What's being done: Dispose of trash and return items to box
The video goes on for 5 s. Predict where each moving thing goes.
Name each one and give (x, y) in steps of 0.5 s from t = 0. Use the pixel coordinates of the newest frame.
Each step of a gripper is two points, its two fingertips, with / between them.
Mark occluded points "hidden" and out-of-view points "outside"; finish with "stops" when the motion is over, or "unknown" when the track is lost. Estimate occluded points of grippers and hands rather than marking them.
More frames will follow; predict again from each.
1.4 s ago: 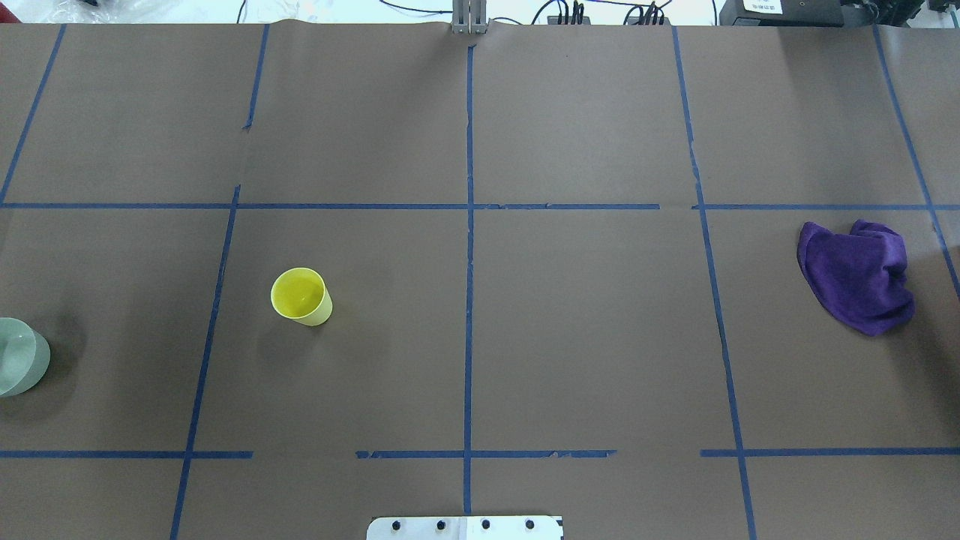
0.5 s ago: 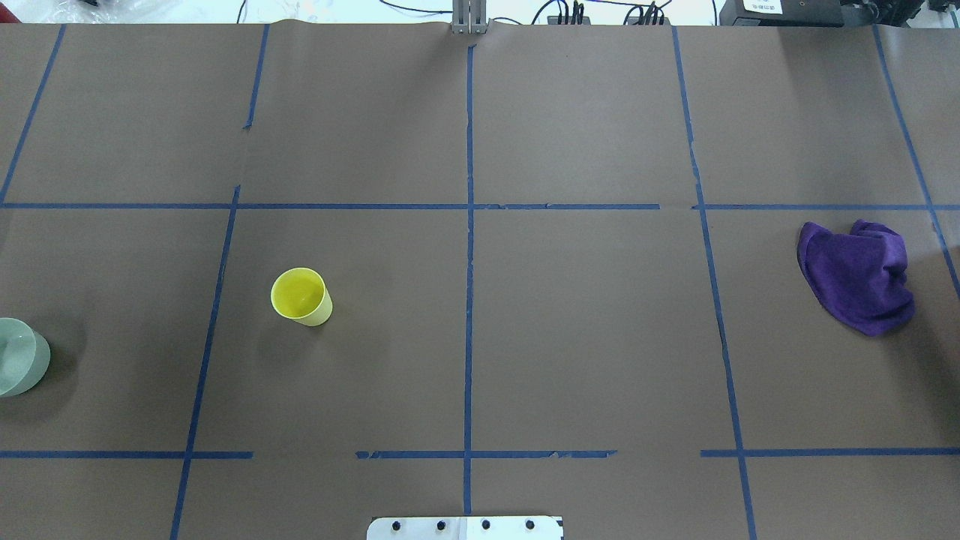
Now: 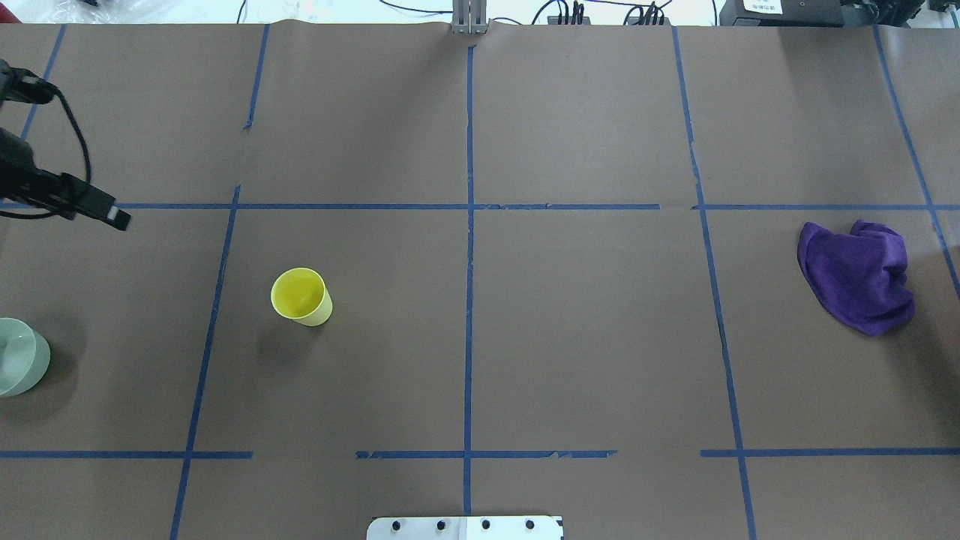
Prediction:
yellow cup: (302, 297) (302, 297) (302, 297) (302, 297) (304, 300) (244, 256) (109, 221) (27, 214) hidden hidden hidden
robot's left gripper: (70, 210)/(118, 220) (205, 302)/(262, 297) (237, 306)/(293, 294) (244, 311)/(298, 300) (271, 312)/(293, 308) (253, 263)/(255, 263) (51, 218)/(53, 218) outside outside outside outside

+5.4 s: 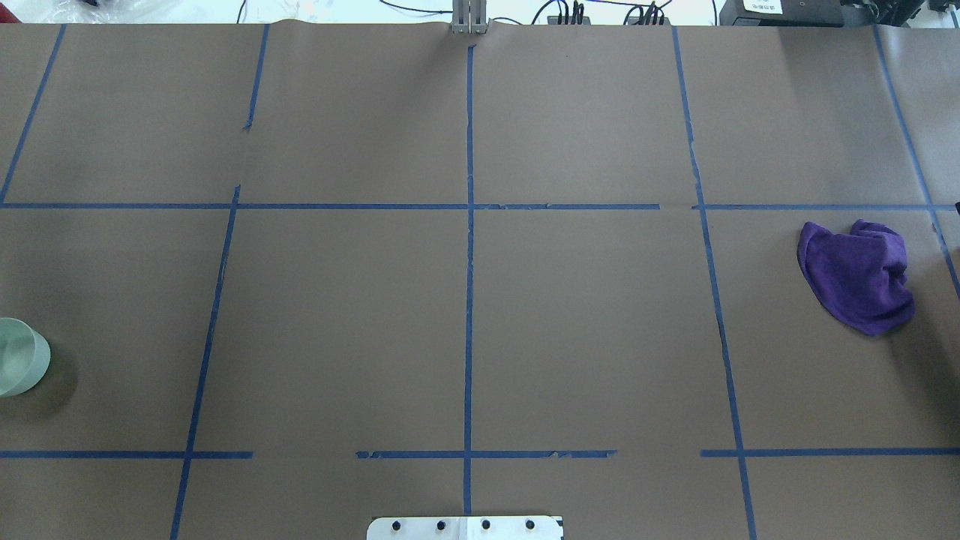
robot's left gripper: outside outside outside outside outside outside/(28, 241) outside/(38, 248) (1, 245)/(43, 255) outside/(29, 286) outside outside
robot's right gripper: (952, 213)/outside (910, 248)/outside (865, 255)/(918, 262) (856, 261)/(899, 265) (876, 259)/(883, 260) outside outside outside outside outside outside

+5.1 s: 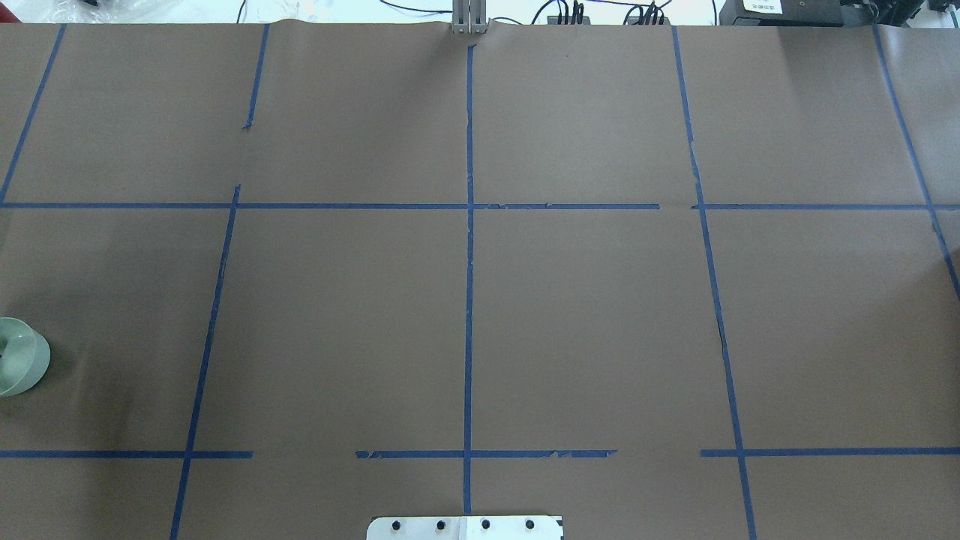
robot's left gripper: outside outside outside outside (5, 340)/(7, 341) outside outside outside outside outside outside

